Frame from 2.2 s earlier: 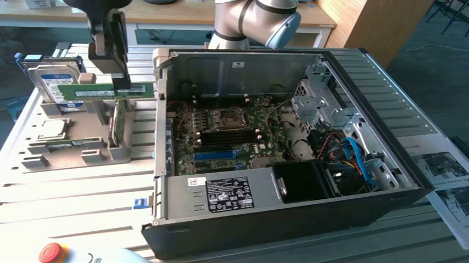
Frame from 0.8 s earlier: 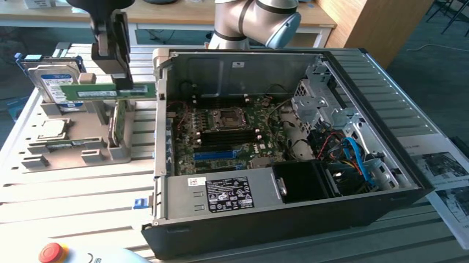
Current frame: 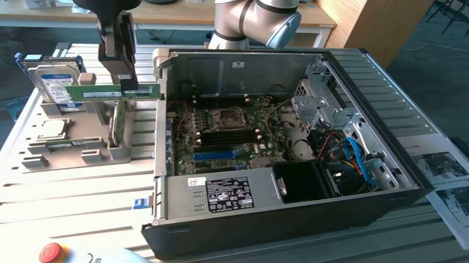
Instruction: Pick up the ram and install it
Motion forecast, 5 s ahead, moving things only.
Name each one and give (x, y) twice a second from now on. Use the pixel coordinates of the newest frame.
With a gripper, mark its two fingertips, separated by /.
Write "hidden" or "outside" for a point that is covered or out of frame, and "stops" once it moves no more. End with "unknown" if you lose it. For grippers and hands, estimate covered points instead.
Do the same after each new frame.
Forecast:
green RAM stick: (113, 92) (117, 93) (122, 93) (123, 94) (123, 94) (125, 94) (129, 94) (138, 94) (147, 94) (156, 95) (165, 96)
gripper: (131, 90)/(131, 91) (135, 91)/(135, 91) (139, 92)/(139, 92) (141, 92)/(141, 92) (141, 92)/(141, 92) (141, 92)/(141, 92) (146, 92)/(146, 92) (154, 92)/(154, 92) (163, 92)/(163, 93) (172, 93)/(172, 93) (181, 93)/(181, 94)

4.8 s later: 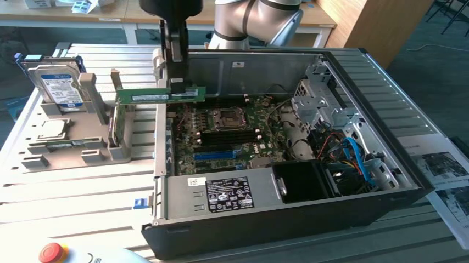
green RAM stick: (161, 96) (171, 96) (182, 97) (193, 98) (203, 98) (212, 99) (220, 99) (229, 99) stops
gripper: (177, 93)/(177, 94) (187, 94)/(187, 94) (196, 94)/(197, 95) (207, 95)/(207, 95) (217, 95)/(217, 96) (227, 95)/(228, 96) (237, 95)/(237, 96) (242, 95)/(242, 96) stops

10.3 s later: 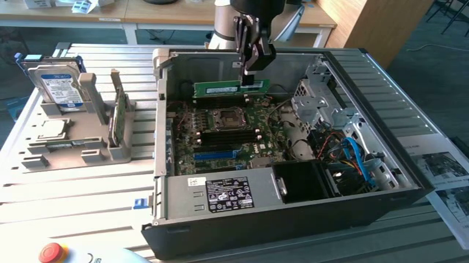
green RAM stick: (232, 89) (232, 89) (232, 89) (232, 90) (232, 90) (235, 90) (236, 92) (237, 93) stops
gripper: (245, 84)/(245, 85) (245, 84)/(245, 85) (244, 84)/(245, 85) (244, 85)/(245, 85) (245, 85)/(245, 86) (247, 86)/(247, 87) (249, 87)/(249, 88) (249, 89)/(250, 90) stops

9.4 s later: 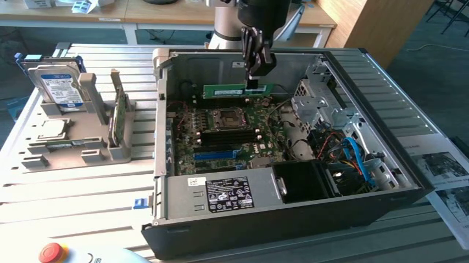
green RAM stick: (238, 91) (238, 93) (237, 95) (236, 98) (235, 101) (235, 103) (235, 106) (234, 109) (233, 113) (232, 117) (231, 119)
gripper: (249, 88)/(249, 88) (249, 89)/(249, 90) (248, 92)/(248, 92) (248, 95)/(248, 95) (247, 98)/(247, 99) (246, 101)/(246, 102) (245, 104)/(246, 105) (245, 107)/(245, 108) (244, 110)/(244, 110) (242, 114)/(243, 115) (241, 120)/(241, 120)

